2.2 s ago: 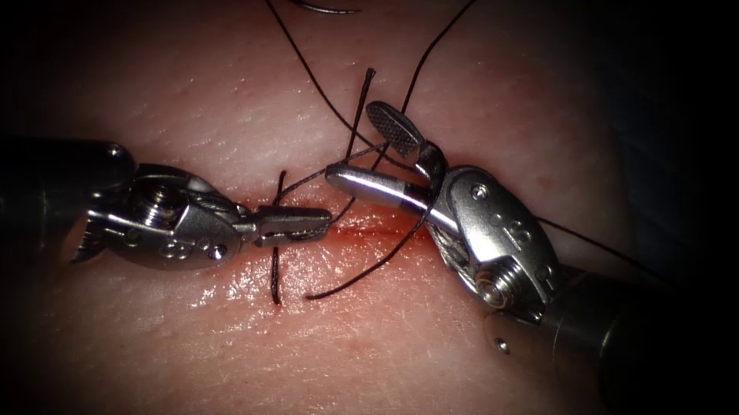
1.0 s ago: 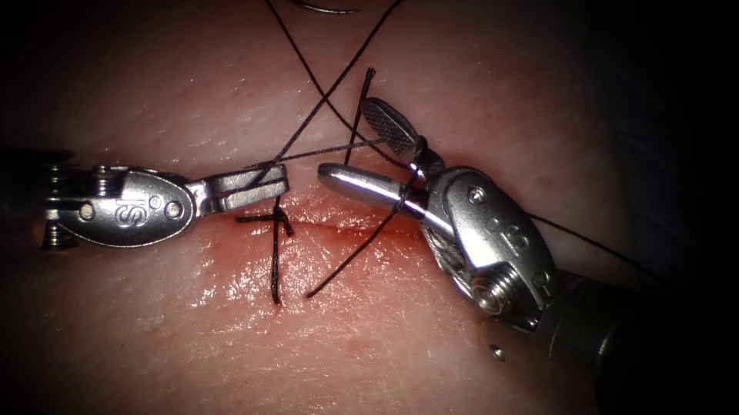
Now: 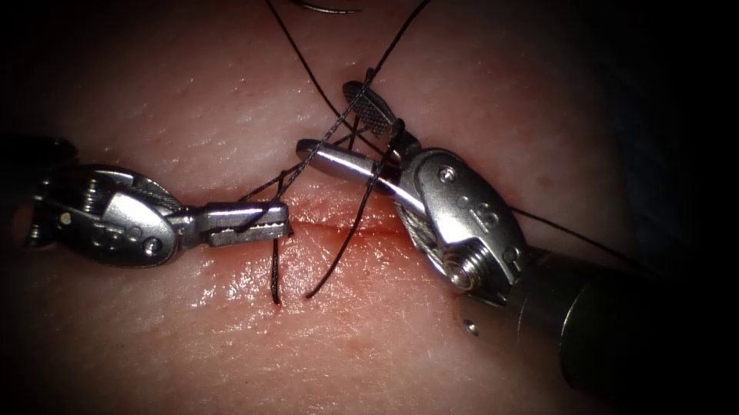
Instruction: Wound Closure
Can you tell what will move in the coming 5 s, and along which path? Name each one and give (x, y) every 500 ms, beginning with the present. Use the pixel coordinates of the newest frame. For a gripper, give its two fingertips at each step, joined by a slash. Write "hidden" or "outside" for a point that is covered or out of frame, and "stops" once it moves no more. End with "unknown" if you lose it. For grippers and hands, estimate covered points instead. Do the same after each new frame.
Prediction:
black suture thread: (375, 154) (383, 163) (390, 171) (389, 165) (386, 160) (376, 160) (375, 158) (374, 156) (376, 155) (382, 159) (382, 159)
left gripper: (288, 211)/(289, 231) (309, 242)/(307, 261) (330, 273)/(326, 292) (332, 235)/(325, 253) (330, 197)/(320, 215) (308, 171)/(299, 189) (285, 176)/(276, 192) (276, 180)/(266, 196) (276, 189)/(267, 208) (277, 219)/(270, 238) (281, 218)/(275, 237)
right gripper: (346, 84)/(298, 146) (312, 95)/(285, 132) (277, 106)/(271, 118) (243, 181)/(240, 193) (212, 241)/(216, 267) (204, 238)/(223, 319) (230, 212)/(244, 296) (248, 194)/(258, 273) (265, 178)/(273, 246) (291, 157)/(292, 221) (285, 163)/(287, 232)

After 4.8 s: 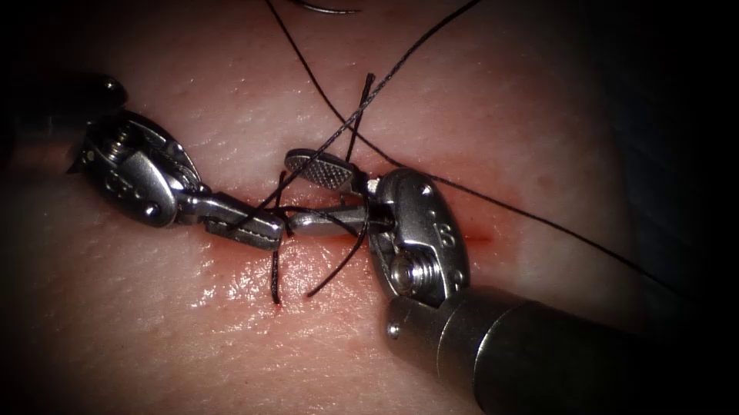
black suture thread: (385, 160) (379, 158) (380, 157) (377, 155) (377, 155) (378, 154) (380, 154) (384, 157) (390, 161) (395, 163) (399, 167)
left gripper: (283, 227)/(276, 246) (279, 205)/(274, 224) (306, 182)/(299, 202) (312, 145)/(307, 164) (304, 162)/(298, 180) (295, 178)/(290, 195) (290, 195)/(285, 211) (298, 211)/(293, 229) (311, 231)/(306, 249) (329, 221)/(327, 239) (331, 232)/(329, 249)
right gripper: (286, 157)/(286, 222) (283, 173)/(289, 247) (266, 187)/(262, 259) (240, 212)/(243, 289) (253, 176)/(248, 250) (265, 140)/(253, 212) (275, 113)/(258, 182) (273, 120)/(262, 187) (274, 127)/(264, 193) (270, 124)/(254, 187) (272, 133)/(247, 196)

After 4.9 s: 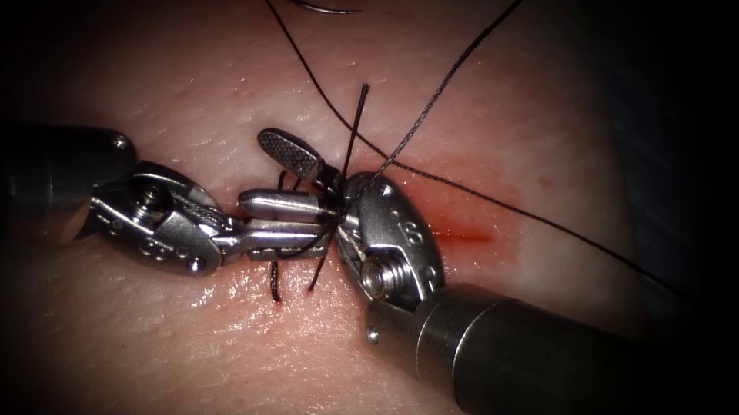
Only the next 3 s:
black suture thread: (397, 167) (405, 167) (412, 166) (417, 163) (413, 157) stops
left gripper: (328, 234)/(326, 251) (344, 223)/(341, 238) (361, 216)/(357, 229) (375, 205)/(370, 218) (375, 187)/(371, 201) (372, 179)/(367, 191) (375, 172)/(372, 186)
right gripper: (261, 134)/(239, 199) (314, 128)/(277, 185) (351, 122)/(306, 175) (372, 114)/(321, 161) (365, 101)/(316, 140) (360, 100)/(317, 132) (352, 111)/(342, 120)

